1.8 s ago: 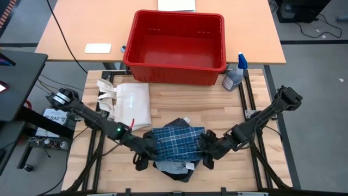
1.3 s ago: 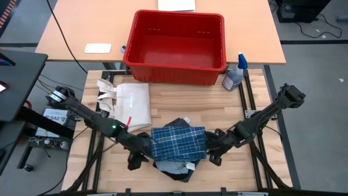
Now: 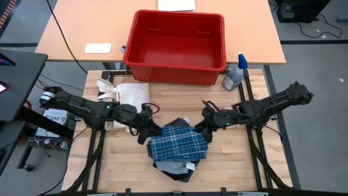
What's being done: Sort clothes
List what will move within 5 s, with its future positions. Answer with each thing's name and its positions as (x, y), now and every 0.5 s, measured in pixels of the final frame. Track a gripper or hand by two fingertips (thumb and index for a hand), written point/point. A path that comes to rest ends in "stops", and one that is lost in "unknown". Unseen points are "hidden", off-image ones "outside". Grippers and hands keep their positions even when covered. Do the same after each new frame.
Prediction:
robot's left gripper: (163, 131)/(163, 135) (160, 129)/(159, 133) (157, 128)/(157, 132) (156, 119)/(156, 123) (155, 113)/(156, 116) (152, 123)/(154, 125) (154, 131)/(157, 132) (156, 139)/(157, 140) (163, 130)/(162, 135) (163, 128)/(163, 133) (163, 126)/(163, 132)
robot's right gripper: (194, 131)/(195, 127) (182, 130)/(183, 126) (183, 123)/(186, 119) (189, 124)/(192, 117) (201, 122)/(204, 117) (200, 127)/(202, 123) (197, 130)/(200, 125) (192, 144)/(195, 136) (189, 140)/(196, 133) (189, 133)/(198, 127) (184, 131)/(191, 125)

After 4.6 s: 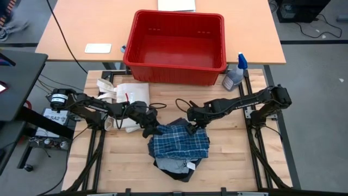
robot's left gripper: (163, 128)/(163, 133) (163, 126)/(163, 131) (164, 124)/(165, 129) (163, 135)/(161, 138) (160, 127)/(158, 131) (147, 133)/(148, 137) (146, 142)/(150, 143) (161, 146)/(164, 147) (165, 148)/(166, 148) (160, 156)/(162, 157) (154, 163)/(154, 164)
robot's right gripper: (189, 132)/(198, 126) (185, 132)/(192, 125) (185, 141)/(188, 132) (185, 141)/(188, 130) (185, 138)/(188, 127) (184, 136)/(189, 126) (184, 137)/(188, 126) (184, 137)/(188, 126) (184, 137)/(188, 126) (188, 140)/(191, 129) (188, 140)/(191, 129)

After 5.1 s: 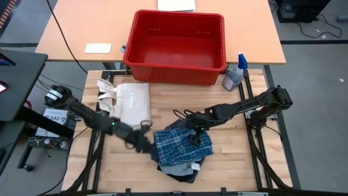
robot's left gripper: (158, 153)/(158, 155) (162, 133)/(165, 136) (160, 126)/(163, 129) (164, 144)/(165, 143) (166, 150)/(169, 153) (168, 151)/(170, 152) (168, 152)/(169, 153) (161, 151)/(161, 151) (161, 148)/(161, 149) (163, 139)/(163, 140) (165, 137)/(165, 138)
robot's right gripper: (187, 140)/(190, 129) (186, 139)/(189, 128) (185, 139)/(188, 128) (185, 138)/(188, 127) (183, 137)/(187, 126) (185, 138)/(188, 127) (184, 134)/(186, 123) (178, 127)/(180, 119) (180, 131)/(180, 124) (185, 145)/(184, 138) (187, 142)/(186, 135)

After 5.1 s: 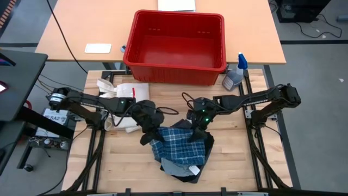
blue plaid garment: (178, 146) (183, 154) (183, 154) (183, 154) (183, 154) (183, 154) (183, 154) (182, 155) (178, 156) (176, 154) (174, 150)
dark folded garments: (184, 151) (184, 151) (184, 151) (184, 151) (184, 151) (184, 151) (184, 151) (183, 151) (179, 152) (176, 152) (174, 149)
robot's left gripper: (164, 139)/(164, 140) (168, 150)/(168, 150) (167, 146)/(167, 150) (163, 128)/(164, 136) (154, 124)/(153, 133) (156, 130)/(154, 138) (157, 134)/(155, 142) (162, 136)/(159, 144) (166, 140)/(164, 148) stops
robot's right gripper: (188, 142)/(188, 135) (201, 149)/(203, 142) (203, 150)/(205, 141) (210, 148)/(213, 137) (217, 166)/(220, 154) (209, 166)/(213, 155) (205, 166)/(209, 155) (200, 164)/(204, 152) (195, 163)/(198, 151) (192, 161)/(195, 149) (187, 156)/(191, 143)

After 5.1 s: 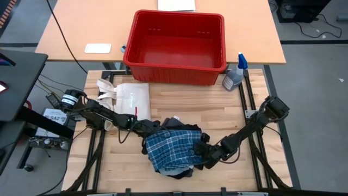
blue plaid garment: (174, 149) (172, 143) (178, 113) (182, 82) (183, 51) (180, 31) (175, 18) (171, 10) (172, 18) (173, 25) (175, 29)
light blue denim garment: (174, 156) (173, 150) (177, 121) (180, 92) (182, 62) (180, 42) (175, 30) (172, 21) (173, 26) (174, 32) (176, 35)
dark folded garments: (174, 148) (174, 142) (177, 116) (180, 89) (182, 61) (181, 43) (177, 30) (174, 21) (173, 28) (173, 33) (174, 36)
red plastic bin: (175, 47) (175, 47) (175, 47) (175, 45) (176, 33) (176, 28) stops
hand on the left: outside outside outside outside (163, 193)/(158, 185) (160, 181)/(154, 172) (156, 161)/(149, 152) (153, 144)/(144, 134) (152, 138)/(143, 129) (151, 135)/(143, 126) (152, 137)/(140, 126)
hand on the right: outside outside outside outside outside outside outside (197, 151)/(207, 140) (195, 144)/(206, 135) (195, 140)/(207, 132) (200, 143)/(214, 132)
robot's left gripper: (164, 140)/(163, 147) (165, 133)/(164, 140) (169, 116)/(169, 123) (169, 72)/(171, 79) (176, 43)/(179, 49) (174, 33)/(177, 39) (168, 23)/(171, 27) (161, 13)/(165, 16) (160, 23)/(164, 26) (160, 27)/(161, 28) (156, 28)/(163, 33)
robot's right gripper: (187, 155)/(191, 143) (186, 149)/(190, 137) (185, 132)/(189, 120) (190, 96)/(195, 86) (189, 61)/(195, 52) (183, 47)/(190, 37) (179, 36)/(186, 28) (180, 16)/(188, 10) (181, 25)/(189, 22) (183, 26)/(192, 23) (187, 30)/(196, 27)

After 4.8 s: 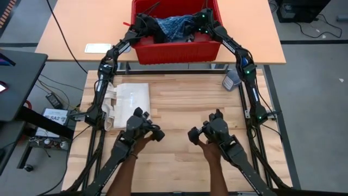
blue plaid garment: (174, 28) (176, 31) (179, 32) stops
hand on the left: (153, 136)/(143, 126) (150, 139)/(136, 126) (150, 143)/(134, 127) (151, 147)/(135, 131) (144, 174)/(130, 155) outside outside outside outside outside outside
hand on the right: (197, 141)/(209, 132) (203, 145)/(221, 132) (209, 148)/(231, 133) (213, 155)/(236, 139) outside outside outside outside outside outside outside
robot's left gripper: (160, 27)/(163, 30) (153, 26)/(161, 31) (152, 19)/(160, 23) (156, 13)/(164, 19) (154, 12)/(161, 19) (171, 48)/(173, 56) (173, 85)/(174, 91) (155, 103)/(157, 108) (138, 106)/(139, 110) (138, 106)/(138, 110) (141, 117)/(140, 122)
robot's right gripper: (185, 25)/(193, 22) (193, 34)/(202, 30) (195, 32)/(205, 26) (200, 27)/(210, 20) (195, 29)/(204, 22) (192, 65)/(199, 56) (197, 88)/(203, 81) (198, 105)/(201, 99) (211, 105)/(210, 99) (216, 101)/(214, 99) (215, 101)/(213, 102)

